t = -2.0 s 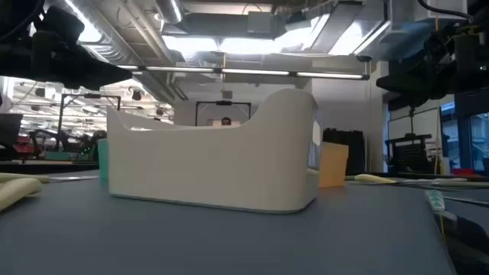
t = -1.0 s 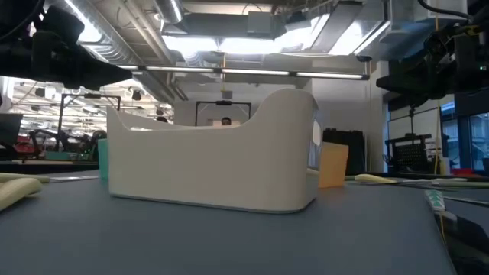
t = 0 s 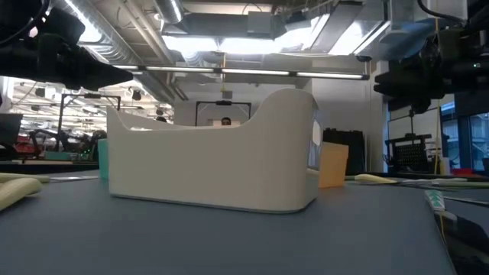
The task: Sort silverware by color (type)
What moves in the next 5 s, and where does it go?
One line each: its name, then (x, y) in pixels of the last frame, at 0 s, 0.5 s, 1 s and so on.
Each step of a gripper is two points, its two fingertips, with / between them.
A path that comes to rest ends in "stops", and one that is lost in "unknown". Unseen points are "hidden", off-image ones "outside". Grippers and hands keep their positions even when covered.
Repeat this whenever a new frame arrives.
robot's right gripper: (375, 81)/(374, 89) (378, 63)/(376, 80) (375, 72)/(377, 84) (398, 116)/(400, 115) (418, 148)/(412, 147) (426, 164)/(416, 163) (432, 181)/(421, 177) (432, 183)/(421, 178) (430, 188)/(419, 184) (428, 188)/(423, 186) (427, 187)/(424, 186)

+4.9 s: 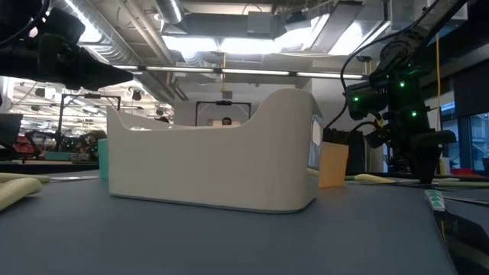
white-handled utensil: (432, 180) (430, 180) (427, 172) (404, 141) (361, 108) (312, 103) hidden hidden hidden hidden hidden
robot's right gripper: (427, 188)/(424, 186) (426, 187)/(426, 187) (425, 177)/(425, 177) (402, 143)/(402, 143) (361, 105)/(361, 106) (308, 96)/(308, 96) (278, 120)/(279, 120) (274, 139)/(274, 139) (286, 149)/(286, 149) (286, 155)/(286, 155) (289, 179)/(289, 179)

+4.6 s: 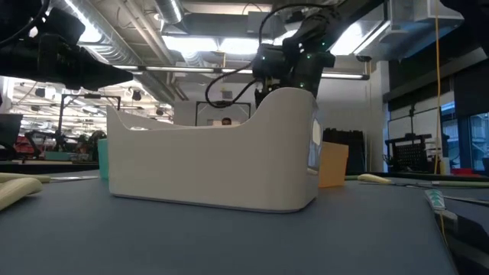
robot's left gripper: (133, 77)/(133, 77) (133, 77)/(133, 77) (133, 77)/(133, 77) (133, 77)/(133, 77) (133, 77)/(133, 77) (134, 79)/(134, 79) (131, 41)/(132, 38) (136, 30)/(138, 26) (172, 65)/(175, 64) (167, 127)/(169, 125) (151, 161)/(153, 161)
robot's right gripper: (284, 158)/(284, 158) (289, 179)/(289, 180) (286, 179)/(286, 180) (286, 179)/(287, 181) (280, 167)/(282, 169) (284, 118)/(286, 123) (273, 83)/(275, 89) (294, 53)/(294, 59) (317, 53)/(315, 59) (317, 76)/(314, 80) (318, 81)/(316, 84)

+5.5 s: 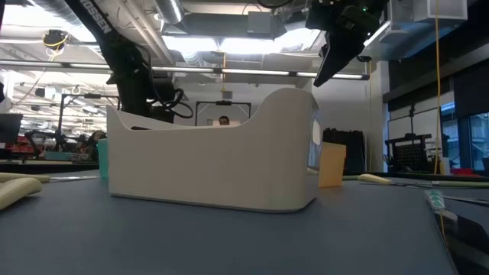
knife with pale gray handle: hidden hidden hidden hidden hidden hidden (228, 92) (237, 73) (246, 43) (255, 14) (257, 8)
robot's left gripper: (148, 165)/(150, 164) (140, 174)/(141, 175) (140, 175)/(141, 175) (141, 174)/(141, 174) (148, 161)/(149, 161) (177, 146)/(178, 145) (210, 120)/(211, 118) (240, 80)/(240, 78) (254, 33)/(254, 31) (260, 13)/(259, 11) (262, 11)/(262, 9)
robot's right gripper: (319, 81)/(316, 84) (319, 81)/(316, 85) (319, 81)/(316, 85) (319, 81)/(316, 85) (310, 76)/(308, 80) (297, 69)/(297, 73) (284, 61)/(287, 63) (270, 41)/(275, 44) (262, 26)/(266, 31) outside/(255, 3) outside

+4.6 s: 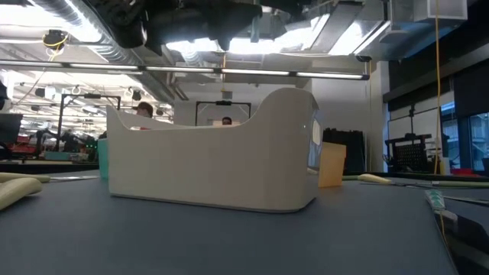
knife with pale gray handle: (257, 8) (257, 8) (258, 9) (259, 11) (264, 19) (262, 46) hidden hidden hidden hidden hidden
robot's left gripper: (261, 11)/(260, 9) (262, 11)/(262, 9) (262, 11)/(262, 9) (262, 16)/(262, 12) (262, 45)/(262, 38) (249, 88)/(249, 81) (240, 95)/(239, 88) (205, 75)/(202, 67) (188, 61)/(186, 54) stops
robot's right gripper: outside outside outside outside (257, 4)/(257, 5) (266, 56)/(266, 56) (267, 118)/(267, 118) (275, 143)/(275, 143) (270, 164)/(270, 164) (268, 173)/(268, 173) (268, 173)/(268, 174)

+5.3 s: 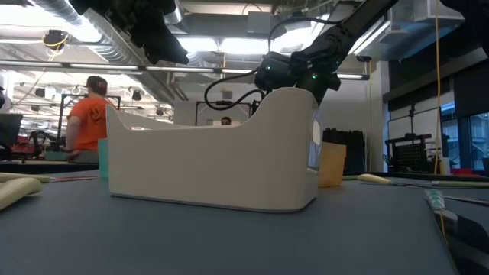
robot's left gripper: (188, 62)/(186, 55) (188, 62)/(186, 55) (188, 68)/(188, 65) (181, 89)/(181, 88) (174, 112)/(174, 111) (177, 129)/(177, 128) (175, 140)/(175, 139) (176, 151)/(177, 149) (176, 159)/(177, 158) (171, 165)/(173, 165) (171, 165)/(173, 165)
robot's right gripper: (268, 173)/(268, 174) (269, 174)/(269, 174) (269, 174)/(270, 174) (268, 173)/(269, 174) (268, 172)/(269, 172) (268, 172)/(269, 173) (267, 154)/(268, 156) (258, 134)/(260, 137) stops

